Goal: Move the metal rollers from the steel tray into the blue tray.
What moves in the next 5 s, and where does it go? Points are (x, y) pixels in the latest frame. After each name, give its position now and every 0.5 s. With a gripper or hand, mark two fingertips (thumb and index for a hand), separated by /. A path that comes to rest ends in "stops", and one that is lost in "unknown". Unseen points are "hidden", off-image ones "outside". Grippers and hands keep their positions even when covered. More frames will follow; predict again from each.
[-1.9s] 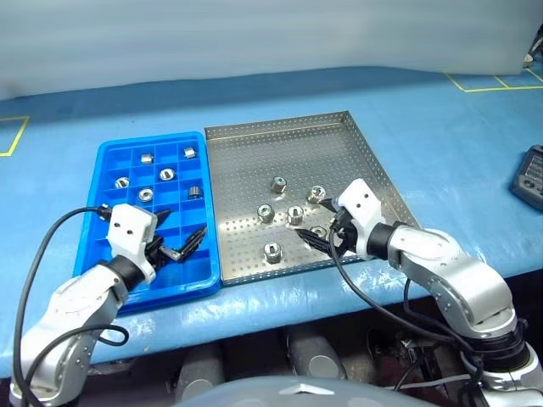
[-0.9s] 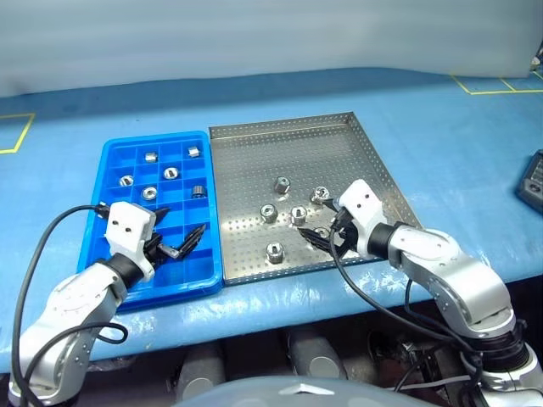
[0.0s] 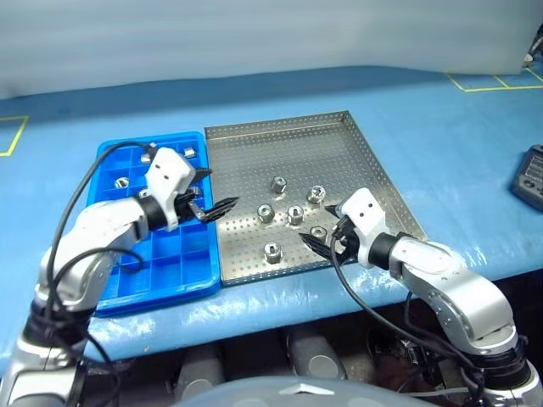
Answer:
metal roller: (266, 213) (254, 214) (252, 214) (250, 212) (174, 156) (120, 206) hidden hidden (86, 243) stops
metal roller: (272, 253) (263, 253) (261, 253) (260, 253) (267, 253) (283, 253) (277, 252) (272, 252) (259, 252) (256, 243) (259, 227)
metal roller: (278, 185) (266, 184) (264, 184) (262, 184) (271, 184) (293, 186) (285, 185) (277, 184) (261, 184) (256, 184) (256, 184)
metal roller: (318, 234) (307, 233) (305, 233) (304, 232) (311, 233) hidden hidden (316, 234) (303, 232) stops
metal roller: (316, 195) (304, 192) (301, 192) (300, 192) (310, 193) (331, 198) (323, 196) (315, 194) (299, 191) (293, 190) (294, 190)
metal roller: (295, 215) (284, 214) (282, 214) (281, 214) (289, 215) hidden hidden (293, 215) (280, 213) stops
left gripper: (212, 171)/(239, 198) (248, 186)/(264, 214) (247, 197)/(261, 217) (247, 203)/(257, 219) (165, 153)/(184, 159) (112, 204)/(132, 206) (169, 190)/(191, 203) (226, 176)/(250, 200) (257, 210)/(268, 243) (259, 221)/(264, 249) (259, 216)/(265, 234)
right gripper: (299, 233)/(324, 207) (300, 235)/(326, 210) (299, 233)/(326, 209) (299, 231)/(326, 207) (274, 234)/(298, 205) (256, 243)/(277, 211) (275, 241)/(298, 212) (293, 239)/(318, 212) (300, 242)/(326, 216) (298, 240)/(325, 215) (294, 236)/(321, 211)

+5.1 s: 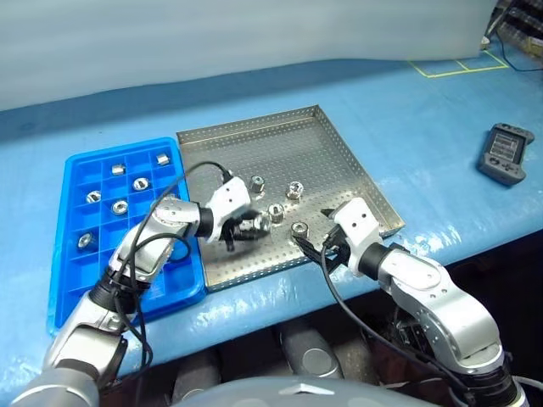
metal roller: (87, 242) (109, 226) (136, 209) hidden hidden (90, 238) (82, 244) (81, 246) (81, 246) hidden (148, 204)
metal roller: (260, 224) (159, 186) (144, 228) (156, 237) hidden hidden (111, 272) (109, 274) (109, 274) (135, 254) (166, 235)
metal roller: (256, 184) (275, 184) (298, 187) (297, 187) (279, 185) (260, 184) (253, 185) (250, 184) (246, 182) (167, 148) (119, 229)
metal roller: (300, 231) hidden hidden hidden (315, 234) (302, 231) (296, 230) (294, 230) (294, 230) hidden hidden
metal roller: (294, 190) (313, 193) (336, 200) (335, 199) (317, 195) (297, 191) (291, 190) (289, 189) (289, 189) hidden (346, 203)
metal roller: (276, 213) (292, 215) hidden hidden (292, 215) (279, 212) (272, 212) (271, 212) (271, 212) (293, 215) hidden
left gripper: (259, 215)/(266, 231) (149, 183)/(172, 185) (133, 226)/(155, 226) (135, 212)/(176, 218) (192, 162)/(228, 176) (228, 156)/(256, 167) (240, 165)/(265, 171) (243, 175)/(265, 181) (240, 176)/(256, 183) (158, 141)/(184, 144) (108, 223)/(135, 222)
right gripper: (293, 236)/(321, 210) (262, 237)/(284, 203) (248, 242)/(267, 207) (255, 241)/(275, 208) (282, 235)/(307, 206) (291, 233)/(320, 207) (291, 232)/(320, 206) (289, 230)/(317, 204) (287, 229)/(314, 202) (252, 230)/(274, 197) (210, 248)/(225, 207)

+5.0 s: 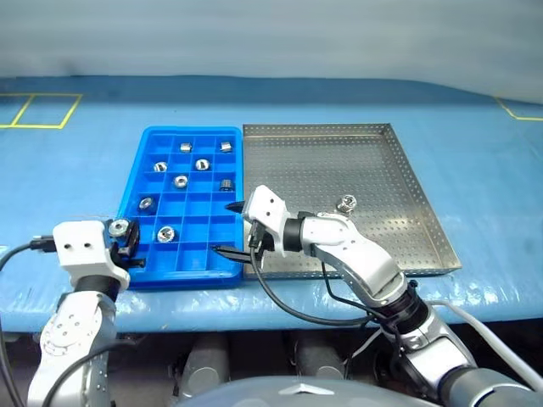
metal roller: (148, 204) (148, 203) (142, 210) (113, 223) (100, 231) (100, 231) (106, 228) (110, 226) (129, 214) (161, 198) (170, 195)
metal roller: (166, 235) (167, 234) (161, 237) (137, 252) (126, 260) (126, 260) (130, 257) (135, 254) (150, 244) (178, 230) (185, 226)
metal roller: (119, 229) (136, 260) hidden (104, 286) (94, 297) (94, 297) (99, 293) (103, 289) (118, 274) (146, 253) (152, 250)
metal roller: hidden hidden hidden (319, 235) (309, 233) (310, 234) (312, 231) (310, 223) (258, 189) (209, 186) (210, 200)
metal roller: (346, 203) (348, 204) (342, 202) (317, 195) (305, 192) (305, 192) (310, 193) hidden hidden (361, 210) (370, 213)
metal roller: hidden (326, 220) (320, 218) (297, 215) (286, 214) (286, 214) (290, 215) (294, 215) (309, 219) (337, 225) (343, 229)
left gripper: (108, 223)/(135, 222) (109, 245)/(147, 241) (121, 210)/(170, 210) (202, 192)/(239, 209) (249, 232)/(275, 264) (251, 234)/(278, 266) (250, 232)/(277, 264) (245, 228)/(274, 258) (186, 214)/(227, 228) (135, 230)/(185, 233) (132, 229)/(182, 234)
right gripper: (210, 248)/(225, 207) (206, 254)/(220, 212) (229, 237)/(247, 200) (281, 211)/(307, 198) (291, 227)/(317, 216) (286, 231)/(311, 220) (297, 232)/(315, 220) (298, 225)/(312, 214) (247, 194)/(263, 181) (200, 193)/(216, 179) (200, 203)/(217, 188)

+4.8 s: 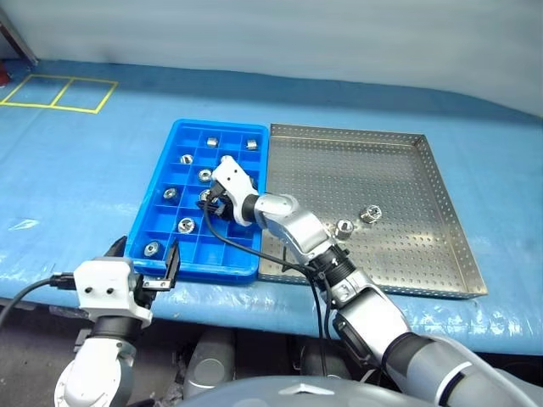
metal roller: (171, 194) (169, 195) (142, 209) (115, 222) (102, 230) (99, 231) (100, 231) (114, 222) (141, 207) (147, 204) (134, 211)
metal roller: (186, 226) (184, 226) (161, 239) (138, 252) (127, 259) (125, 261) (126, 260) hidden (165, 235) (170, 234) hidden
metal roller: (153, 249) (151, 250) (129, 268) (106, 286) (95, 296) (93, 298) (93, 297) (105, 287) hidden hidden (120, 273)
metal roller: (206, 197) (216, 204) hidden hidden (156, 226) (154, 227) (154, 226) (168, 220) (191, 211) (197, 209) (185, 213)
metal roller: (371, 214) (368, 213) (344, 204) (320, 195) (310, 194) (308, 189) (311, 183) (271, 165) (222, 194) (223, 225) (215, 235)
metal roller: (344, 229) (342, 228) (320, 222) (298, 216) (288, 215) (286, 215) (287, 215) (298, 217) hidden (325, 221) hidden
left gripper: (126, 236)/(176, 240) (140, 220)/(189, 225) (178, 211)/(220, 223) (216, 202)/(250, 220) (221, 200)/(255, 221) (221, 201)/(255, 222) (218, 201)/(253, 220) (187, 200)/(227, 214) (161, 228)/(204, 239) (168, 229)/(209, 242) (194, 213)/(232, 230)
right gripper: (197, 203)/(213, 190) (204, 202)/(222, 186) (249, 190)/(267, 177) (294, 179)/(312, 169) (296, 187)/(312, 176) (297, 188)/(310, 176) (300, 183)/(311, 171) (257, 167)/(274, 156) (211, 200)/(228, 185) (203, 228)/(222, 208) (248, 197)/(275, 183)

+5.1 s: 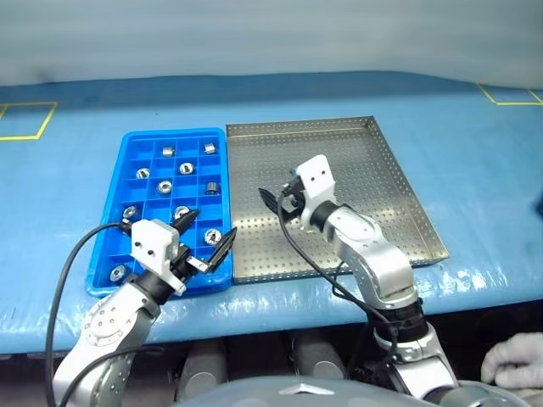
metal roller: (131, 213) (101, 231) (96, 233) (96, 233) (96, 233) (96, 233) (98, 232) (100, 231) (111, 225) (143, 207) (153, 201)
metal roller: hidden (129, 259) (126, 260) (126, 260) (126, 260) (126, 260) (127, 260) (129, 259) hidden (170, 234) (173, 233)
metal roller: (120, 273) (95, 295) (92, 299) (92, 299) (92, 299) (92, 299) (92, 299) (94, 298) (103, 288) (130, 266) (137, 259)
metal roller: (182, 214) (155, 226) (151, 228) (151, 228) (151, 228) (151, 228) (153, 227) (154, 226) (165, 222) (192, 210) (201, 207)
metal roller: (212, 237) hidden hidden hidden hidden hidden hidden hidden (197, 242) hidden hidden
metal roller: hidden (288, 214) (293, 187) (306, 192) (319, 198) (317, 200) (321, 197) (317, 204) (261, 171) (205, 212) (194, 243)
left gripper: (199, 209)/(237, 227) (220, 204)/(253, 226) (222, 209)/(255, 229) (223, 210)/(255, 231) (224, 211)/(255, 233) (229, 212)/(260, 235) (231, 216)/(262, 238) (228, 218)/(260, 238) (171, 209)/(211, 222) (137, 251)/(184, 257) (147, 271)/(192, 279)
right gripper: (259, 188)/(288, 176) (284, 218)/(316, 209) (283, 221)/(311, 214) (288, 214)/(314, 208) (294, 207)/(317, 202) (301, 195)/(319, 187) (310, 195)/(323, 183) (305, 203)/(319, 192) (243, 171)/(266, 160) (186, 220)/(205, 202) (177, 252)/(197, 232)
gloved human hand: (497, 380)/(484, 378) (324, 165)/(311, 159) (293, 199)/(282, 187) (384, 259)/(379, 256) (475, 320)/(477, 326) (508, 370)/(505, 370) (508, 384)/(505, 383) (499, 381)/(497, 376) (509, 388)/(503, 379) outside outside

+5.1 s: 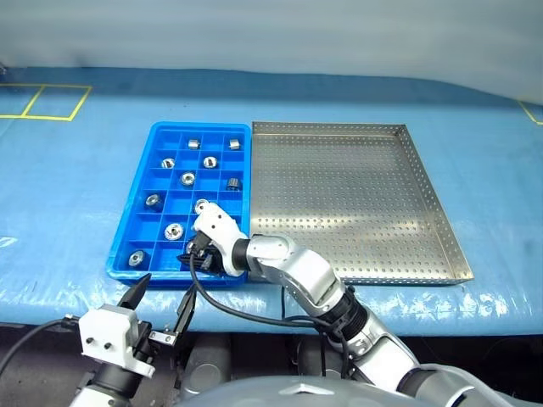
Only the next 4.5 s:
metal roller: (154, 201) (154, 201) (149, 203) (144, 204) (144, 204) (144, 204) (132, 210) (120, 219) stops
metal roller: (174, 232) (174, 232) (170, 234) (166, 235) (166, 235) (166, 235) (156, 240) (144, 247) stops
metal roller: (137, 259) (137, 259) (133, 261) (130, 263) (130, 263) (130, 263) (120, 271) (109, 280) stops
metal roller: (202, 207) (202, 207) (198, 208) (197, 203) (232, 198) (309, 208) hidden (285, 206) (282, 206) (255, 179)
metal roller: hidden hidden hidden (220, 234) (220, 234) (220, 234) (211, 236) (202, 239) stops
metal roller: (194, 248) (200, 259) (194, 262) (194, 262) (194, 262) (194, 262) (187, 265) hidden hidden hidden
left gripper: (151, 274)/(196, 283) (153, 267)/(198, 279) (165, 254)/(209, 268) (172, 251)/(214, 267) (174, 249)/(215, 265) (175, 247)/(216, 263) (187, 226)/(225, 247) (208, 226)/(242, 249) (211, 226)/(245, 249) (207, 229)/(241, 250)
right gripper: (177, 258)/(198, 237) (173, 262)/(196, 233) (184, 253)/(203, 222) (190, 252)/(209, 221) (191, 250)/(211, 219) (193, 248)/(212, 217) (235, 187)/(265, 173) (266, 204)/(283, 196) (269, 204)/(283, 196) (240, 179)/(261, 171)
gloved human hand: outside (496, 349)/(487, 343) (273, 178)/(265, 173) (196, 207)/(190, 193) (261, 230)/(252, 212) (411, 288)/(399, 276) outside outside outside outside

